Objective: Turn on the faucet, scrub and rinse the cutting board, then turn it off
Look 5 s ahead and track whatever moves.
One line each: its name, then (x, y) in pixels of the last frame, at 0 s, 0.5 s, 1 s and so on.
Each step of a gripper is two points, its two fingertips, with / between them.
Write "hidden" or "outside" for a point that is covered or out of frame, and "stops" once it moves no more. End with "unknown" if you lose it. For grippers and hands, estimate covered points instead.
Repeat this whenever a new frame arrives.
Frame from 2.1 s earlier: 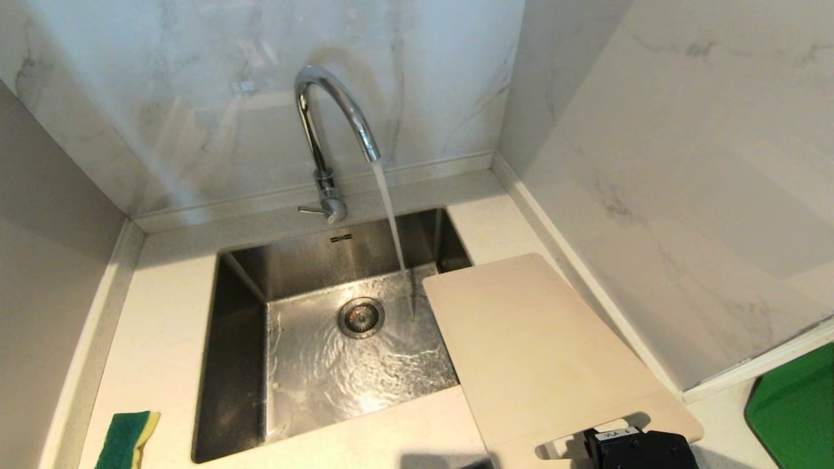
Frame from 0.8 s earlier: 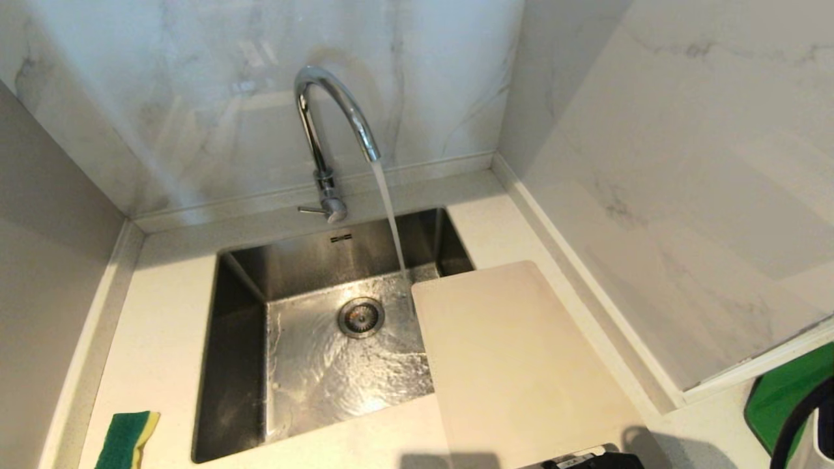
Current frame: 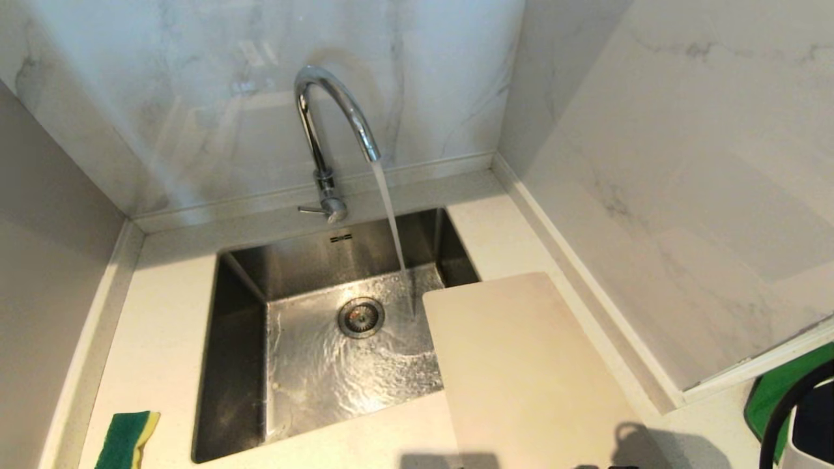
beige cutting board: (526, 390) (526, 390) (525, 390) (525, 391) (519, 390) (516, 387) (515, 384) (515, 379) stops
robot's right gripper: outside outside outside outside outside outside outside outside outside outside outside/(562, 434)

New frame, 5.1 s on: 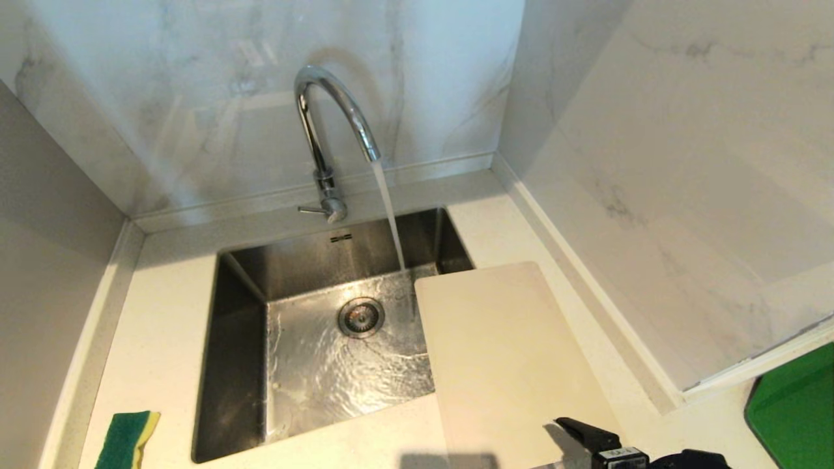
robot's right gripper: outside/(568, 429) (550, 455)/(568, 374) (535, 400)/(563, 324) (523, 347)/(543, 304) (576, 263)/(576, 263) (619, 213)/(620, 213) (626, 175)/(627, 175) (641, 180)/(642, 179) (627, 207)/(629, 206) (662, 278)/(664, 278) (770, 379)/(771, 379)

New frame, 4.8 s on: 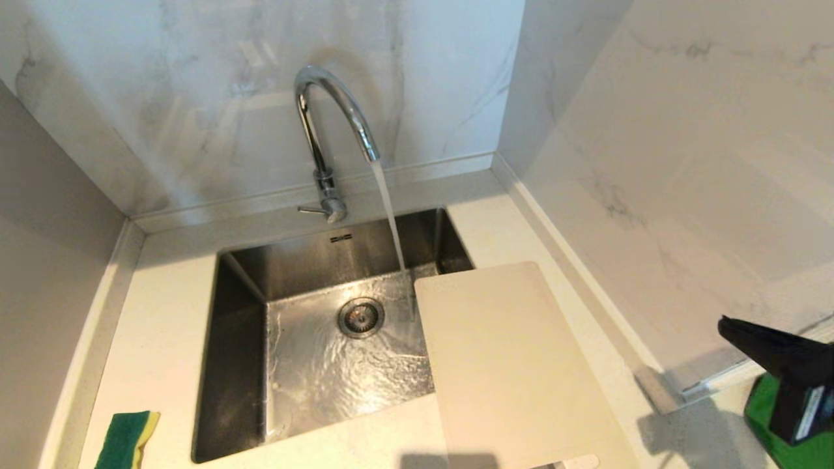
robot's left gripper: outside outside outside outside outside outside outside outside outside outside (55, 258)/(57, 258)
robot's right gripper: (733, 331)/(735, 330) (783, 464)/(785, 464) outside outside outside outside outside stops

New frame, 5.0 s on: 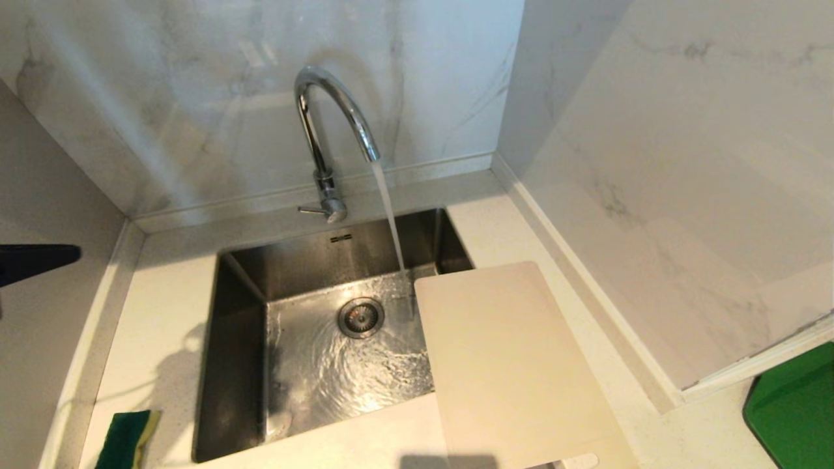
robot's left gripper: (55, 258)/(57, 258) (231, 249)/(233, 249) (293, 239)/(294, 239) (304, 214)/(305, 214) (305, 207)/(306, 207) (300, 190)/(301, 190) (285, 187)/(286, 187) (240, 139)/(242, 139) (164, 103)/(165, 103) (55, 143)/(57, 143) outside

